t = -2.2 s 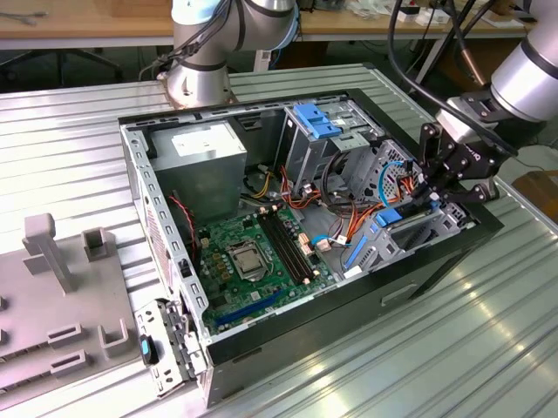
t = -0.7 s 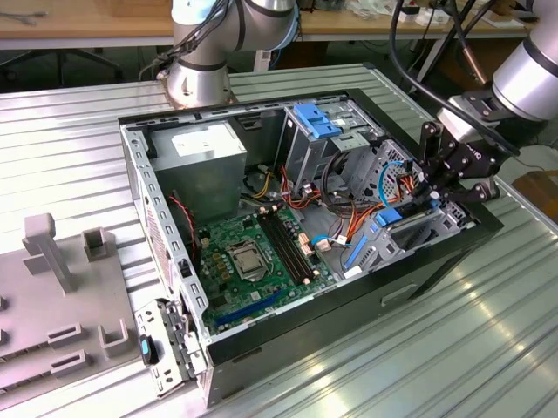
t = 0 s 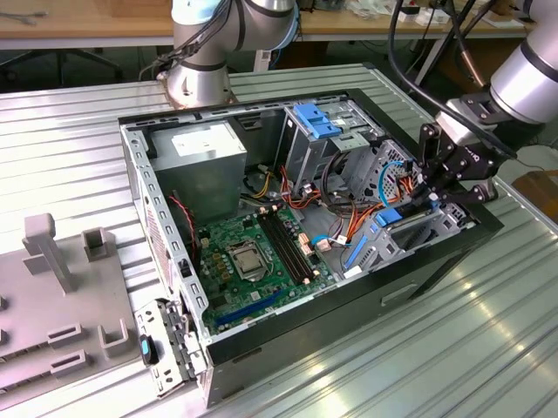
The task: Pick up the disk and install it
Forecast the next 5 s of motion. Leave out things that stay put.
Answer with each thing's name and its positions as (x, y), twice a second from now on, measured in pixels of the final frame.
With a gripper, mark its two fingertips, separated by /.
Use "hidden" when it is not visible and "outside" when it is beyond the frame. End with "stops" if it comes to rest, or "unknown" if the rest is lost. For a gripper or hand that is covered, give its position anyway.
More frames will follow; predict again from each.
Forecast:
gripper: (419, 195)/(422, 199) (417, 197)/(420, 201) (416, 199)/(418, 203) (415, 198)/(419, 203) (420, 190)/(426, 197) (423, 193)/(423, 193) (423, 193)/(423, 193) (423, 193)/(423, 193) (426, 190)/(426, 191) (431, 184)/(431, 184) (434, 179)/(435, 179)

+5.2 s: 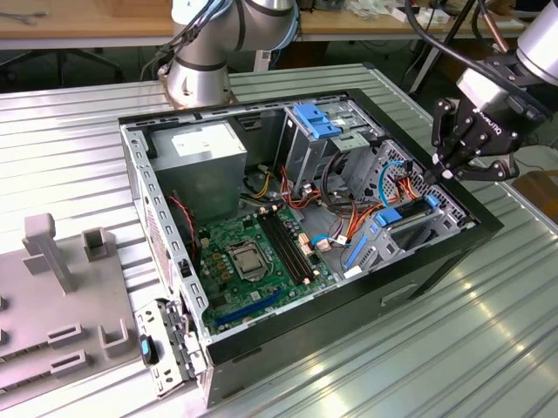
gripper: (434, 179)/(434, 179) (439, 177)/(439, 177) (443, 177)/(444, 177) (444, 177)/(445, 177) (438, 171)/(439, 171) (424, 158)/(424, 158) (421, 155)/(421, 155) (420, 155)/(421, 156) (415, 150)/(427, 160) (410, 149)/(424, 160) (404, 146)/(419, 156)

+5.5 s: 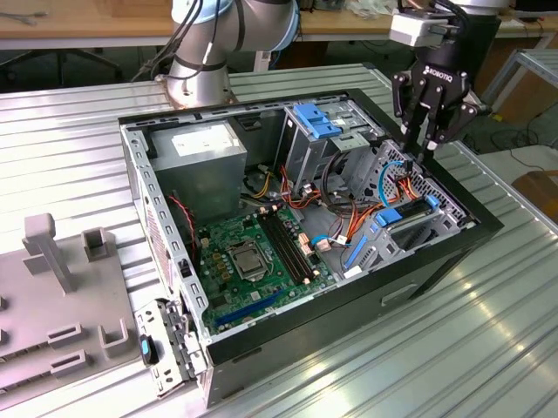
gripper: (411, 152)/(426, 161) (408, 155)/(423, 164) (407, 157)/(421, 166) (406, 157)/(421, 166) (405, 159)/(420, 168) (405, 159)/(420, 168) (413, 165)/(417, 167) (415, 167)/(419, 170) (417, 173)/(421, 175) (420, 181)/(423, 184) (419, 181)/(423, 183)

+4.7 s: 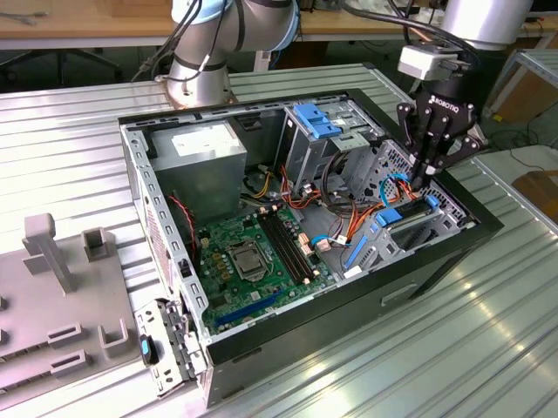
gripper: (420, 181)/(423, 184) (415, 179)/(419, 181) (417, 184)/(420, 187) (417, 188)/(420, 191) (415, 188)/(418, 191) (414, 192)/(417, 196) stops

